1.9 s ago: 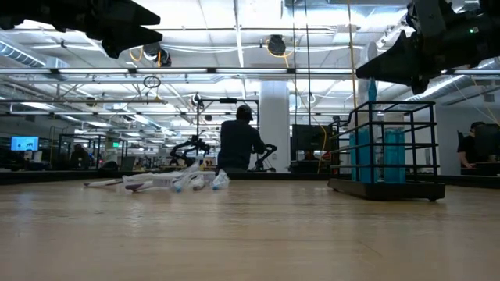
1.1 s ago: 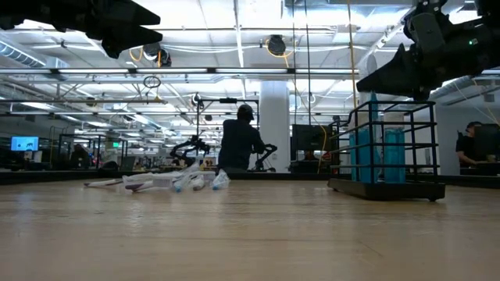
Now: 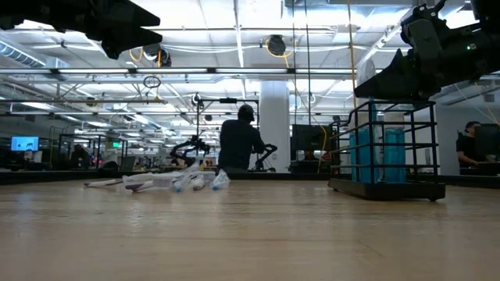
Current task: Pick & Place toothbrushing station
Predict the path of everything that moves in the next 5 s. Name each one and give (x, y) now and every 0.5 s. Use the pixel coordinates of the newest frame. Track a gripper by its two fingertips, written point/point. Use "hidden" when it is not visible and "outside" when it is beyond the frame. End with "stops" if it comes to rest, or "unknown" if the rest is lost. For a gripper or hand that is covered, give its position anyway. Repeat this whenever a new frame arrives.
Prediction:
blue wrapped toothbrush: (184, 179) (184, 179) (184, 179) (184, 179) (184, 179) (184, 179) (184, 179) (184, 179) (184, 179) (184, 179) (174, 179)
robot's left gripper: (164, 38)/(161, 21) (164, 38)/(161, 21) (163, 39)/(161, 23) (163, 39)/(161, 23) (163, 39)/(161, 23) (163, 40)/(161, 23) (163, 40)/(161, 23) (164, 49)/(165, 32) (170, 108)/(181, 97) (164, 172)/(182, 167) (144, 181)/(160, 185)
robot's right gripper: (354, 91)/(354, 92) (353, 86)/(355, 91) (356, 63)/(359, 71) (360, 50)/(363, 59) (360, 27)/(361, 37) (359, 51)/(359, 51) (359, 52)/(359, 52) outside outside (360, 1)/(357, 12) (357, 9)/(354, 19)

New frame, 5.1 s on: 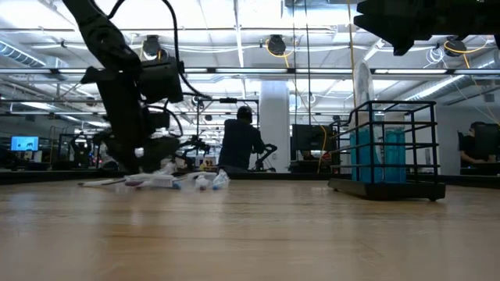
blue wrapped toothbrush: (171, 180) (163, 178) (161, 176) (158, 177) (156, 177) (156, 177) (156, 177) (156, 177) (157, 177) (174, 155) (213, 102)
purple and white toothbrush: (120, 181) (110, 180) (100, 182) (90, 183) (78, 184) (62, 184) (71, 184) (77, 183) stops
purple and white toothbrush: (152, 183) (142, 182) (170, 185) stops
robot's left gripper: (135, 178)/(151, 183) (144, 169)/(160, 174) (159, 173)/(174, 172) (110, 156)/(127, 164) (118, 169)/(136, 175) (179, 168)/(195, 166) (150, 170)/(169, 170) (150, 189)/(169, 190) (158, 190)/(162, 191) (163, 166)/(165, 166) (218, 96)/(219, 96)
robot's right gripper: (357, 9)/(354, 20) (357, 10)/(354, 20) (357, 10)/(354, 21) (357, 14)/(354, 24) (357, 13)/(354, 24) (357, 13)/(354, 24) (354, 18)/(352, 28) (354, 18)/(352, 28) (354, 18)/(352, 29) (354, 20)/(352, 30) (353, 9)/(349, 21)

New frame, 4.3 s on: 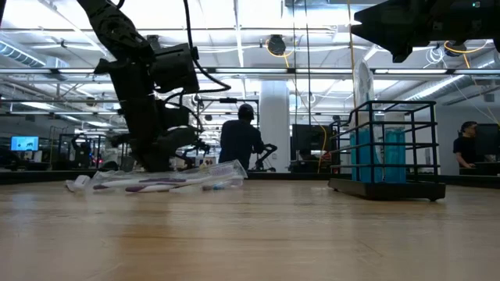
blue wrapped toothbrush: (159, 176) (197, 123) (236, 70) (269, 36) (274, 37) (274, 36) (274, 35) (287, 29) (326, 39) (344, 43) (349, 33)
robot's left gripper: (159, 184)/(161, 184) (193, 123)/(194, 123) (250, 50)/(251, 48) (271, 33)/(271, 31) (276, 37)/(277, 34) (276, 40)/(277, 37) (276, 39)/(277, 36) (275, 37)/(278, 27) (273, 49)/(278, 29) (271, 58)/(277, 39) (269, 62)/(276, 46)
robot's right gripper: (354, 18)/(352, 29) (354, 19)/(352, 30) (330, 5)/(327, 19) outside/(301, 13) outside/(292, 9) (286, 6)/(286, 12) (285, 1)/(285, 3) (303, 3)/(303, 4) (337, 14)/(337, 15) (350, 16)/(350, 17) (350, 10)/(350, 11)

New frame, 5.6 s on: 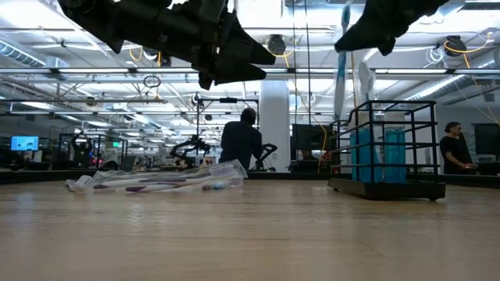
blue wrapped toothbrush: (342, 62) (339, 90) (340, 101) (342, 110) (336, 123) stops
robot's left gripper: (266, 75)/(274, 60) (266, 76)/(273, 62) (263, 82)/(271, 69) (263, 82)/(271, 69) (263, 82)/(271, 69) (263, 82)/(271, 69) (242, 112)/(255, 104) (227, 140)/(242, 132) (226, 151)/(241, 145) (222, 177)/(240, 178) (214, 181)/(232, 183)
robot's right gripper: (337, 48)/(337, 48) (327, 76)/(327, 76) (331, 83)/(331, 84) (336, 91)/(338, 94) (337, 92)/(339, 97) (324, 32)/(325, 40) outside outside outside outside/(308, 1) outside

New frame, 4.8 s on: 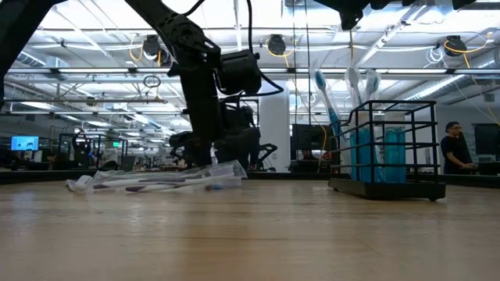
blue wrapped toothbrush: (218, 183) (224, 181) (230, 150) (234, 99) (256, 84) (288, 44) (299, 27) (299, 28) (301, 20) (295, 10) (290, 3)
purple and white toothbrush: (172, 185) (161, 185) (153, 184) stops
purple wrapped toothbrush: (167, 177) (161, 176) (148, 175) stops
robot's left gripper: (213, 179)/(231, 181) (223, 185)/(233, 186) (233, 152)/(233, 152) (235, 86)/(235, 86) (268, 71)/(268, 71) (290, 45)/(290, 45) (301, 10)/(301, 10) (298, 21)/(298, 21) (302, 8)/(302, 7) outside outside
robot's right gripper: outside outside outside (314, 25)/(313, 32) (318, 37)/(317, 44) (329, 49)/(328, 59) (318, 22)/(317, 32) outside/(313, 2) outside outside outside

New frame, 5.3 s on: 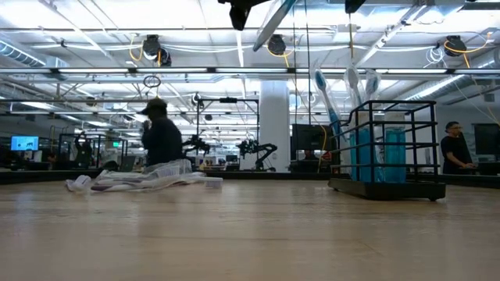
blue wrapped toothbrush: (291, 3) (291, 0) (301, 14) (338, 36) (349, 69) (351, 88) (352, 108) (352, 120) stops
robot's left gripper: outside (288, 3)/outside outside outside (217, 38)/(217, 17) (217, 42)/(217, 22) (216, 43)/(217, 22) (216, 43)/(217, 23) (216, 46)/(217, 26) (198, 27)/(196, 6) (182, 11)/outside
robot's right gripper: outside outside outside (336, 14)/(336, 15) (344, 49)/(344, 49) (343, 87)/(343, 88) (344, 102)/(344, 102) (342, 102)/(343, 104) (336, 77)/(339, 87) outside/(356, 10) outside

